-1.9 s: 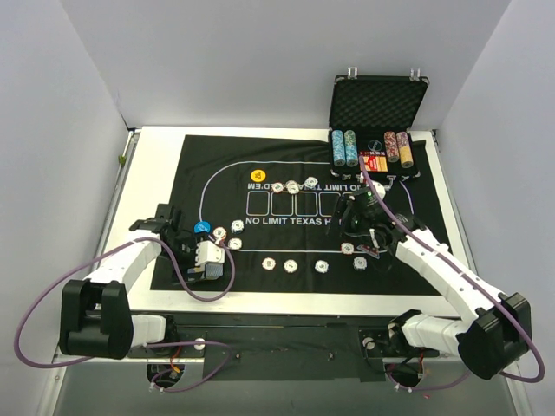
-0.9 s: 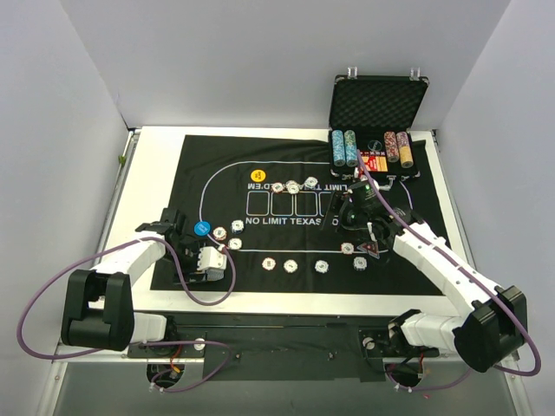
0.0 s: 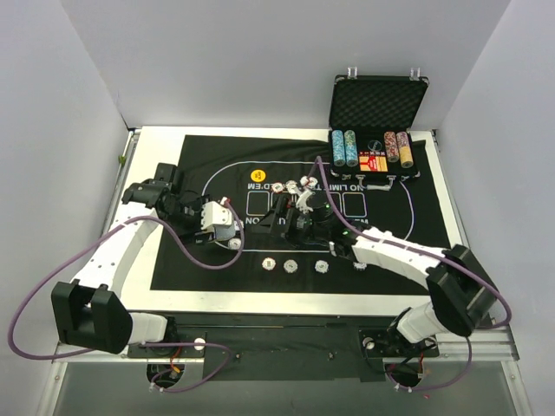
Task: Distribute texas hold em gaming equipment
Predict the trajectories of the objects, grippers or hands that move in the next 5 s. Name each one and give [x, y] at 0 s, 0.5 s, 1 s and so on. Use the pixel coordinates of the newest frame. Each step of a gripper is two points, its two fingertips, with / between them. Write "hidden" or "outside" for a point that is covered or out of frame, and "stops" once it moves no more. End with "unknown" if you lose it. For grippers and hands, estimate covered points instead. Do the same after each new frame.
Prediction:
card deck in blue and yellow box: [220, 231] [227, 233] [232, 229] [232, 227] [232, 225] [229, 220] [228, 224] stops
left gripper: [216, 242]/[213, 223] [222, 244]/[220, 224] [228, 239]/[225, 220] [229, 236]/[225, 217] [230, 232]/[225, 214] [212, 220]/[209, 204] [214, 232]/[211, 214] [218, 237]/[216, 218] [219, 239]/[217, 220] [218, 238]/[216, 219] [217, 235]/[215, 216]
right gripper: [259, 224]/[271, 241] [243, 211]/[249, 232] [235, 212]/[240, 234] [235, 214]/[239, 231] [234, 215]/[238, 228] [237, 213]/[240, 222] [238, 217]/[240, 227] [234, 218]/[236, 228] [230, 218]/[233, 229] stops

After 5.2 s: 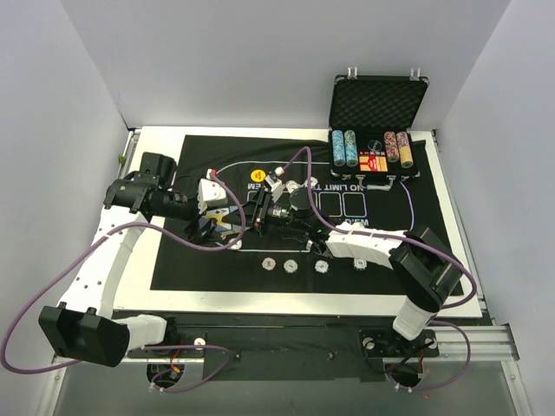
right gripper: [226, 215]/[229, 225] [226, 217]/[229, 228] [237, 215]/[238, 224] [248, 214]/[248, 220] [244, 222]/[244, 230] [243, 224]/[244, 231] [250, 223]/[251, 227] [258, 223]/[258, 226] [255, 221]/[255, 225] [247, 223]/[248, 226] [249, 222]/[250, 226]

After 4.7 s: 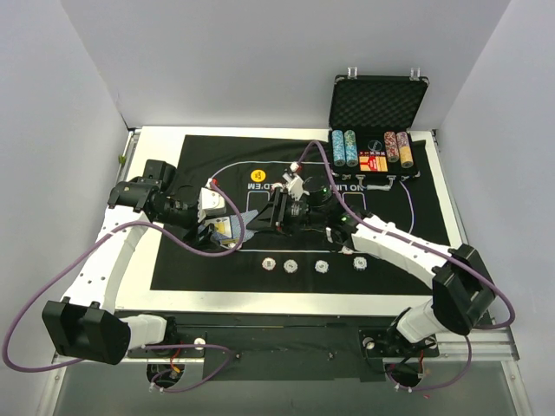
blue-backed playing card: [243, 224] [244, 224] [245, 223] [253, 214] [272, 193] [241, 187] hidden hidden hidden hidden hidden
right gripper: [245, 225]/[246, 229] [253, 220]/[253, 223] [255, 218]/[256, 222] [264, 208]/[265, 211] [284, 188]/[285, 190] [251, 181]/[252, 183] [231, 189]/[235, 194] [228, 192]/[236, 198] [235, 172]/[246, 185] [255, 176]/[259, 187] [246, 204]/[249, 216]

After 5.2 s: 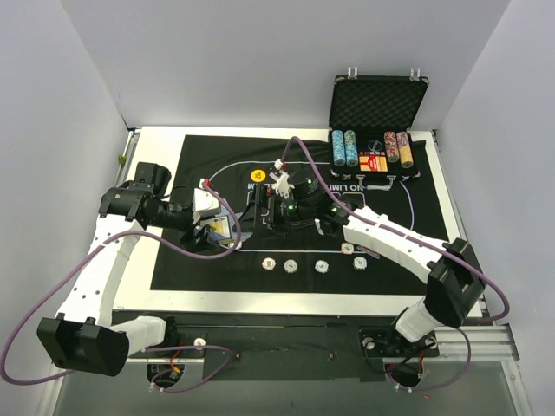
blue-backed playing card: [235, 225] [239, 225] [248, 222] [257, 213] [267, 186] [278, 154] [284, 160] [283, 167] stops
right gripper: [238, 219]/[242, 231] [240, 218]/[243, 225] [250, 216]/[251, 219] [263, 204]/[264, 207] [275, 178]/[276, 180] [287, 148]/[288, 151] [291, 151]/[295, 156] [292, 151]/[302, 160] [259, 191]/[264, 200] [246, 208]/[248, 216] [244, 212]/[245, 218]

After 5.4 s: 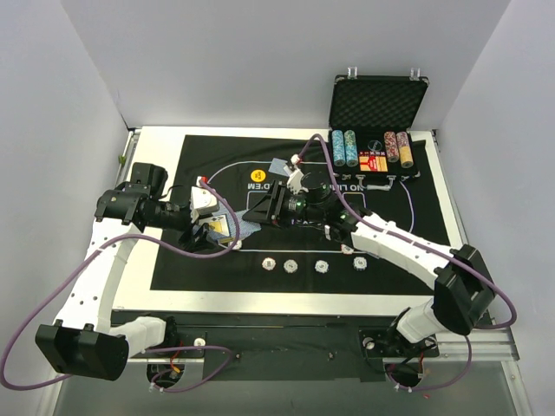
right gripper: [242, 216]/[243, 219] [251, 213]/[251, 218] [259, 211]/[260, 216] [268, 208]/[269, 214] [261, 212]/[262, 217] stops

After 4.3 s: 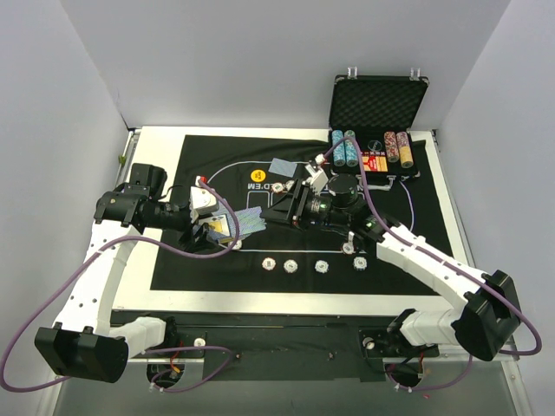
blue-backed playing card: [247, 221] [246, 221] [245, 221] [245, 221] [244, 218] [250, 210] [290, 202] [320, 243] [323, 245] [327, 248] [327, 248]
right gripper: [259, 213]/[260, 218] [258, 213]/[258, 217] [256, 214]/[257, 218] [252, 216]/[252, 219] [250, 217]/[251, 220] [260, 208]/[261, 210] [300, 201]/[301, 204] [326, 241]/[327, 243] [329, 243]/[332, 248] [329, 236]/[341, 247] [310, 211]/[330, 225]

